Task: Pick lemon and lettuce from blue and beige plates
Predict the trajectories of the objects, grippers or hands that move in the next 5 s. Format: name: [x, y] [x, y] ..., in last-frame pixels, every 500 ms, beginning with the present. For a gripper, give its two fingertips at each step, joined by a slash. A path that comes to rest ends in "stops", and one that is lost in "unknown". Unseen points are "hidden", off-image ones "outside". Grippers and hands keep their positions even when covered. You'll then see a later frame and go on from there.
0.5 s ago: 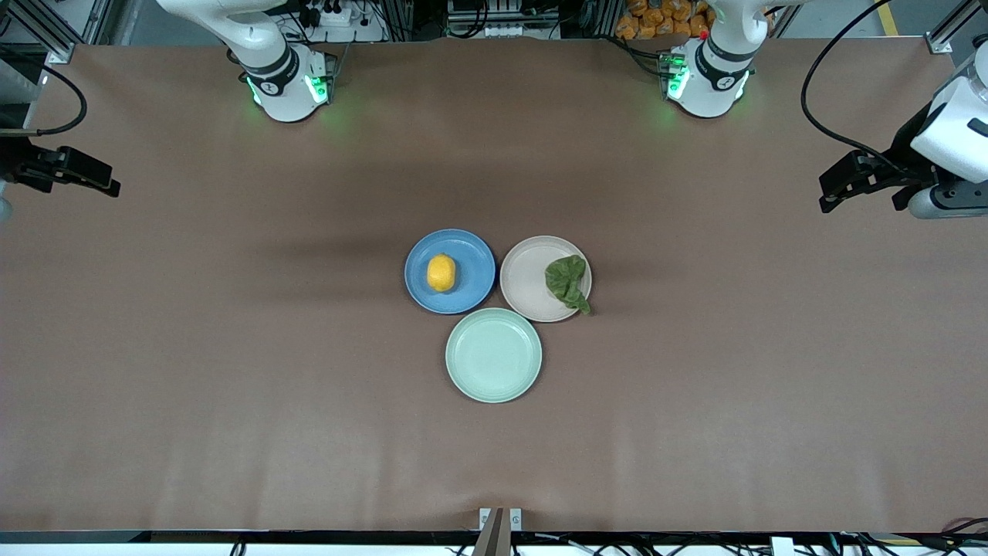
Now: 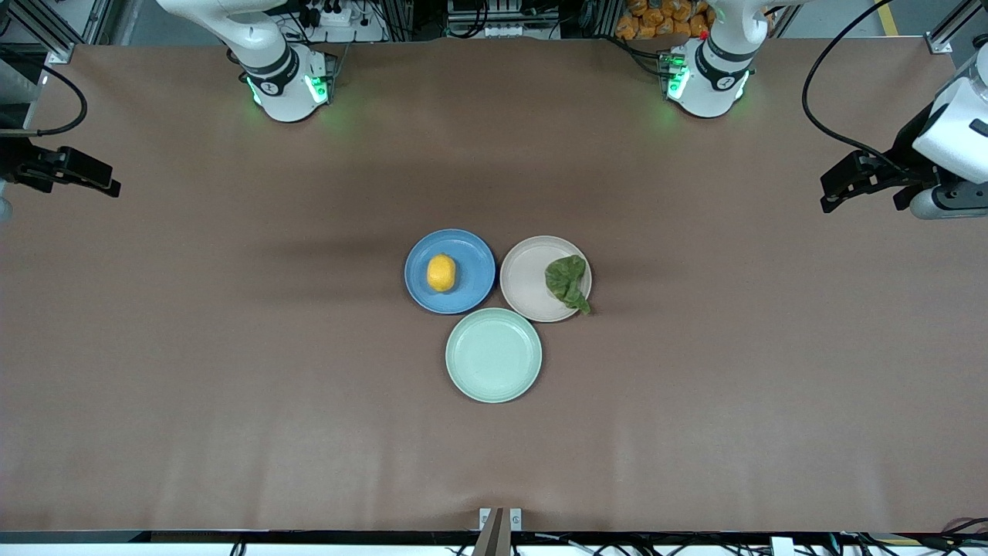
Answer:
yellow lemon: [442, 273] [442, 273] [442, 273] [442, 273] [442, 273] [442, 273] [442, 273] [442, 273] [441, 274] [428, 279] [362, 290]
green lettuce leaf: [568, 283] [568, 283] [568, 283] [568, 283] [568, 283] [568, 283] [568, 283] [568, 283] [568, 283] [577, 286] [642, 289]
robot's left gripper: [825, 209]/[891, 205] [778, 221]/[839, 219] [682, 258]/[736, 254] [594, 287]/[642, 284] [559, 293]/[603, 292] [537, 295]/[576, 291] [537, 297]/[574, 292] [550, 297]/[563, 295] [560, 299]/[562, 299] [566, 295]/[567, 295] [622, 309]/[623, 309]
robot's right gripper: [58, 187]/[119, 191] [119, 217]/[175, 218] [221, 255]/[272, 255] [308, 278]/[354, 284] [386, 290]/[427, 297] [406, 281]/[445, 289] [417, 271]/[455, 280] [427, 270]/[462, 279] [432, 272]/[456, 278] [411, 270]/[437, 274] [350, 292]/[377, 292]

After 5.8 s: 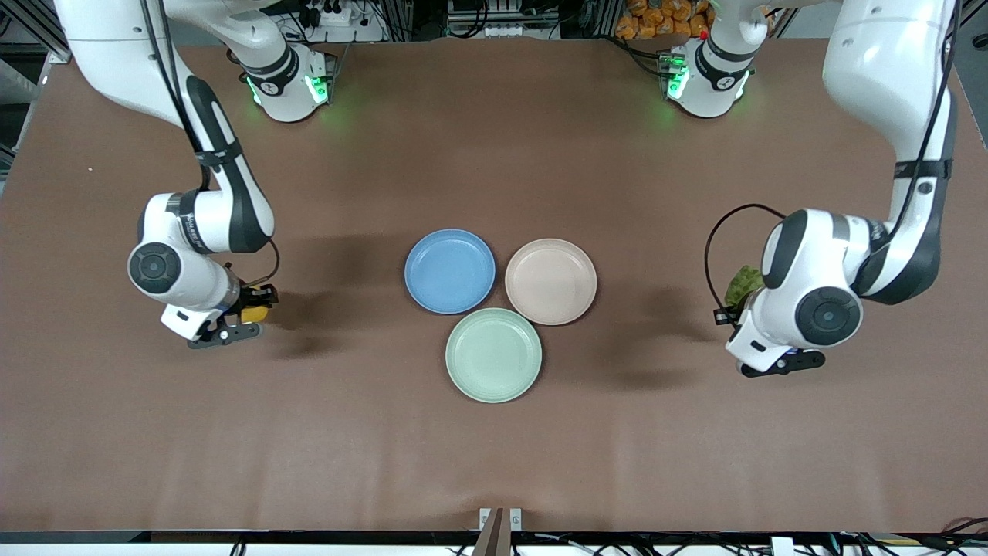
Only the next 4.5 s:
green lettuce leaf: [749, 293] [743, 308] [727, 317] [716, 321] stops
robot's left gripper: [737, 311]/[739, 311] [734, 326]/[735, 326] [723, 334]/[743, 330] [744, 335]/[795, 328] [784, 306]/[844, 298] [816, 265]/[879, 257] [812, 226]/[875, 223] [801, 218]/[865, 217] [806, 219]/[870, 217] [820, 220]/[885, 219]
robot's right gripper: [241, 309]/[267, 303] [239, 310]/[265, 304] [243, 313]/[268, 308] [234, 315]/[273, 306] [215, 313]/[258, 303] [163, 306]/[213, 297] [121, 259]/[176, 252] [111, 225]/[170, 219] [83, 211]/[146, 205] [47, 201]/[113, 198]

